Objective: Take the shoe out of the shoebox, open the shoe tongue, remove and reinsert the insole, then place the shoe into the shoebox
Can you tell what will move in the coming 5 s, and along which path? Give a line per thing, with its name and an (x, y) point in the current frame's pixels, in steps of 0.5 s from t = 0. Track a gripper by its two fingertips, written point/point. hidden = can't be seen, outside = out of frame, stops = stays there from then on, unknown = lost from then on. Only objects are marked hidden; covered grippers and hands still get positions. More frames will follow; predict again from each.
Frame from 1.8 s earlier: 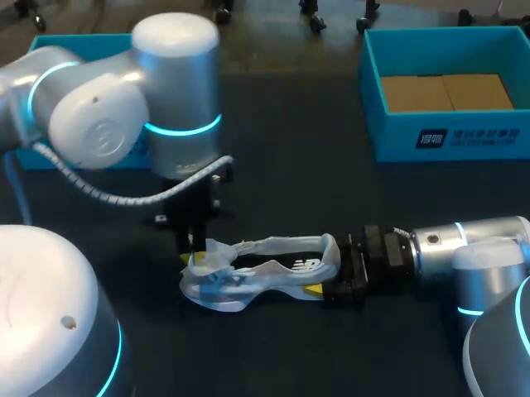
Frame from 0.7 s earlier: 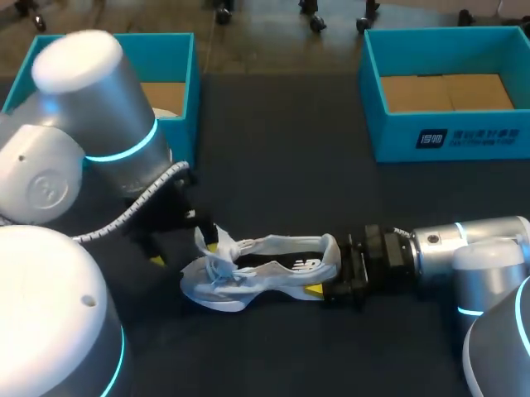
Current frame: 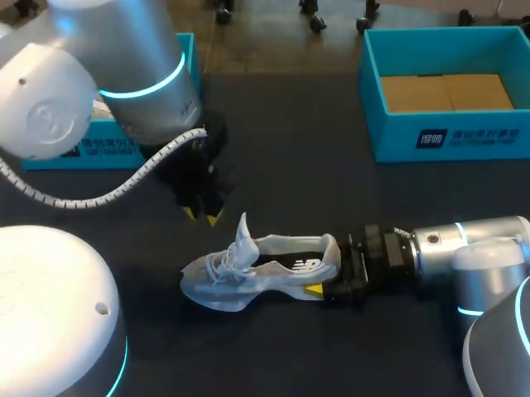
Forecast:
robot's left gripper: (200, 215)/(214, 220) (232, 202)/(233, 202) (240, 197)/(240, 198) (270, 240)/(270, 241) (299, 237)/(299, 237) (300, 245)/(300, 246) (297, 256)/(297, 257) (292, 261)/(292, 262) (295, 267)/(295, 268) (289, 266)/(289, 266) (276, 274)/(276, 275)

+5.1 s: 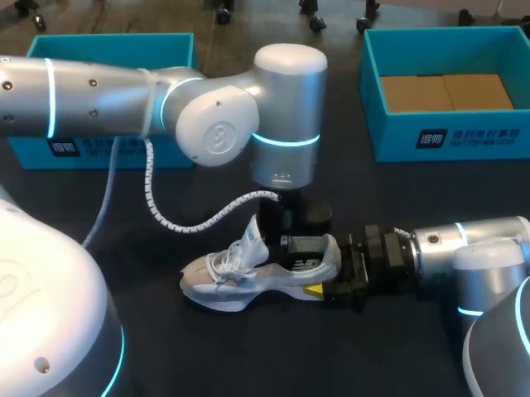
black and blue insole: (267, 265) (267, 265) (267, 265) (268, 262) (269, 258) (270, 256) (273, 252) (280, 251) (287, 252) stops
robot's left gripper: (273, 278)/(273, 278) (275, 279)/(274, 287) (280, 269)/(280, 279) (282, 262)/(282, 265) (278, 253)/(278, 254) (274, 248)/(274, 250) (272, 242)/(272, 243) (288, 244)/(289, 245) (300, 235)/(305, 254) (301, 235)/(307, 255) (312, 248)/(312, 249)

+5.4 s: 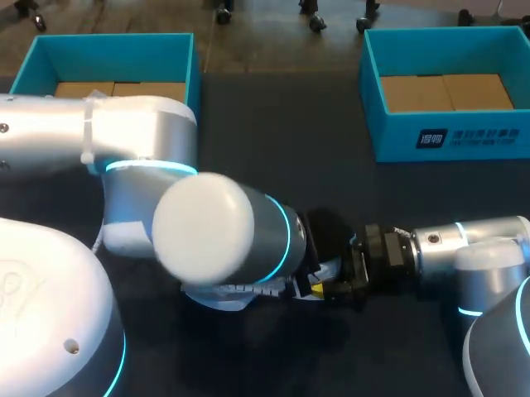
black and blue insole: (287, 253) (287, 253) (287, 253) (287, 253) (289, 252) (293, 249) (297, 247) (314, 234) (333, 209) (326, 161) (320, 114)
robot's left gripper: (310, 244)/(315, 258) (304, 244)/(311, 263) (302, 243)/(311, 265) (302, 236)/(315, 266) (301, 236)/(314, 262) (302, 236)/(312, 257) (310, 245)/(311, 248) (340, 230)/(341, 232) (371, 208)/(373, 211) (366, 157)/(367, 158) (356, 125)/(356, 126)

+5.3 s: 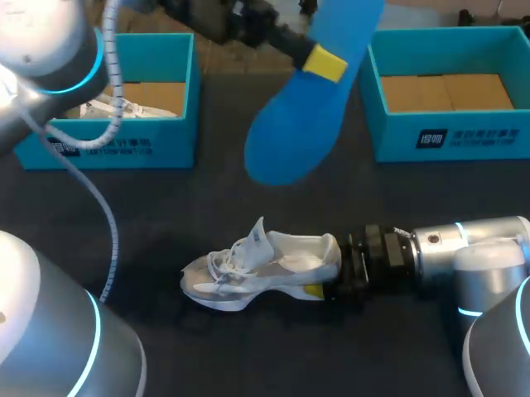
black and blue insole: (316, 85) (292, 89) (268, 93) (249, 96) (246, 98) stops
robot's left gripper: (343, 71)/(342, 72) (312, 75)/(311, 76) (296, 53)/(296, 55) (274, 52)/(273, 53) (270, 56)/(270, 57) stops
robot's right gripper: (303, 288)/(301, 256) (303, 288)/(301, 256) (303, 288)/(301, 256) (303, 288)/(301, 256) (306, 291)/(303, 253) (321, 283)/(318, 246) (324, 270)/(322, 233) (317, 261)/(315, 224) (309, 264)/(312, 226) (303, 263)/(304, 225) (300, 253)/(299, 215)

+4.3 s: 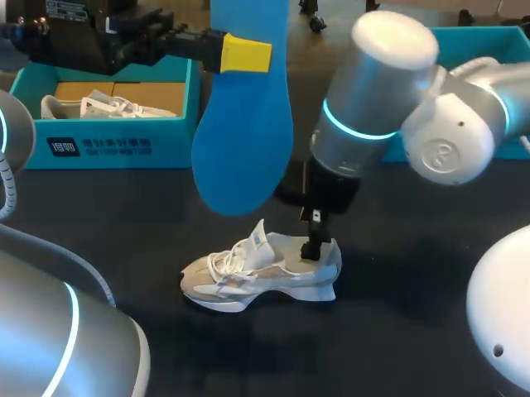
white sneaker: (261, 272) (261, 272) (261, 272) (259, 270) (254, 263) (249, 255) (258, 251) (270, 246) (285, 238) (293, 245) (297, 249)
robot's right gripper: (304, 262)/(306, 224) (301, 257)/(301, 218) (296, 253)/(295, 216) (292, 258)/(291, 232) (292, 252)/(292, 250) (288, 247)/(289, 245) (286, 250)/(287, 249) (300, 252)/(302, 251) (308, 253)/(310, 253) (314, 258)/(316, 258) (319, 266)/(321, 266)

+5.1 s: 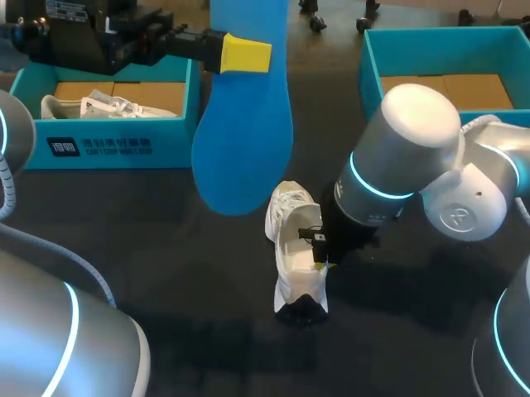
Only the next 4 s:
black and blue insole: (244, 99) (244, 99) (244, 99) (245, 87) (245, 72) (247, 64) (251, 69) (258, 84) (267, 106)
robot's left gripper: (271, 57)/(270, 58) (271, 57)/(270, 58) (271, 57)/(270, 58) (271, 57)/(270, 58) (268, 39)/(268, 41) (253, 41)/(252, 45) (264, 68)/(263, 72) (273, 83)/(273, 87) (279, 113)/(279, 116)
robot's right gripper: (319, 267)/(320, 267) (303, 254)/(332, 260) (319, 238)/(359, 250) (322, 170)/(351, 190) (350, 164)/(368, 188) (364, 129)/(372, 165) stops

